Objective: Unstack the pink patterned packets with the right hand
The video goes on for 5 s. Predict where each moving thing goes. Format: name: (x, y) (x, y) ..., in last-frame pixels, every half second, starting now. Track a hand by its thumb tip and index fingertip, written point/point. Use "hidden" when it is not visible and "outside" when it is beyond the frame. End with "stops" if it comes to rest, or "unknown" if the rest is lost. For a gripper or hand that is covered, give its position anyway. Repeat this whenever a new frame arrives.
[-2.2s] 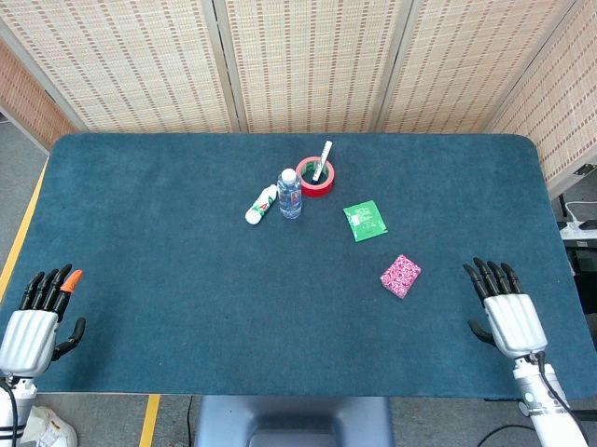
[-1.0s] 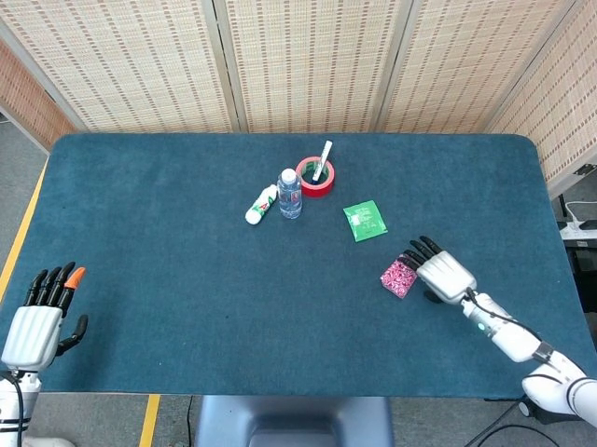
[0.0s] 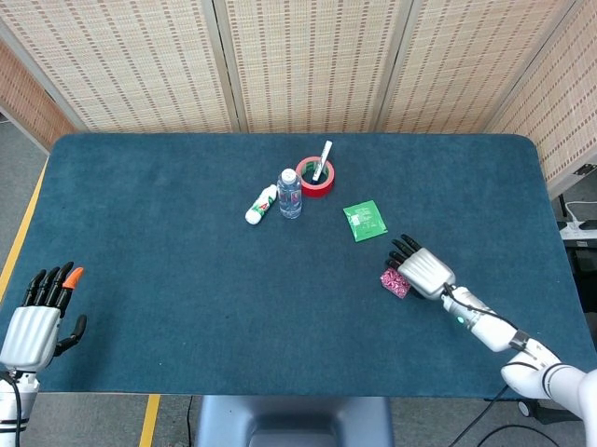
pink patterned packet: (400, 276) (400, 276) (400, 276) (400, 276) (400, 275) (397, 274) (371, 292) (357, 301) (350, 305) stops
right robot hand: (409, 289)/(386, 262) (409, 288)/(385, 263) (409, 288)/(386, 264) (408, 288)/(387, 264) (408, 287)/(386, 264) (405, 286)/(383, 263) (379, 305)/(355, 283) (366, 312)/(338, 289) (368, 309)/(335, 283) (407, 290)/(373, 258) (413, 288)/(386, 258)

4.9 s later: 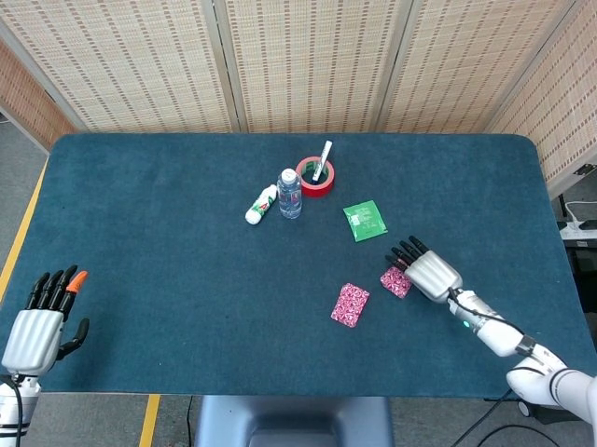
pink patterned packet: (400, 277) (400, 277) (400, 277) (401, 277) (401, 277) (400, 277) (398, 276) (395, 290) (393, 327) stops
right robot hand: (413, 288)/(386, 257) (411, 288)/(387, 262) (408, 289)/(384, 266) (408, 290)/(386, 269) (408, 290)/(386, 269) (407, 289)/(385, 268) (406, 289)/(383, 266) (403, 304)/(379, 282) (401, 340)/(376, 320) (397, 338)/(364, 314) (406, 326)/(372, 293)

